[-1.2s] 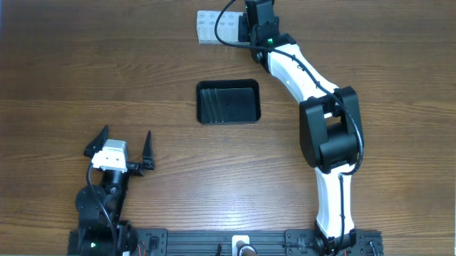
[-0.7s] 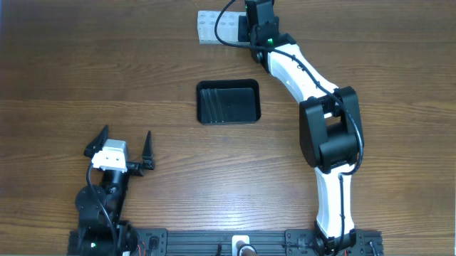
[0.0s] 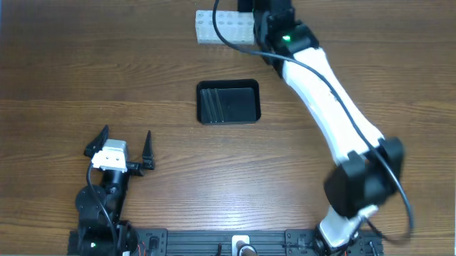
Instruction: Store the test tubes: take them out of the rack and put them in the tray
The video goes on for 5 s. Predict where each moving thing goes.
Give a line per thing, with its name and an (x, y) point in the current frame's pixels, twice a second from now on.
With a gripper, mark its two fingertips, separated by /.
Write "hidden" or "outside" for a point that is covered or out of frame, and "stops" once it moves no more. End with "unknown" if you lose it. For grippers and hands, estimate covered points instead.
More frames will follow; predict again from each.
clear test tube: hidden hidden (236, 88) (231, 101) stops
robot's right gripper: outside (255, 38)/(258, 37) (232, 75)/(234, 75) (227, 86)/(230, 86) (224, 92)/(234, 91) (222, 57)/(251, 49) (307, 41)/(356, 34) (317, 110)/(361, 109) (325, 127)/(366, 132) stops

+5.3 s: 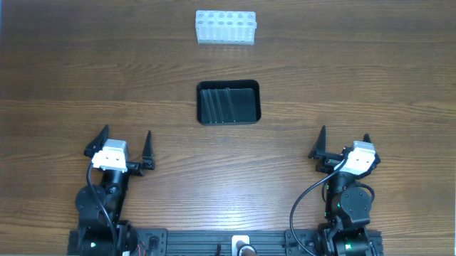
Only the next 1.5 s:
robot's right gripper: (326, 127)/(365, 135) (319, 128)/(359, 133) (310, 130)/(349, 131) (310, 131)/(349, 131)

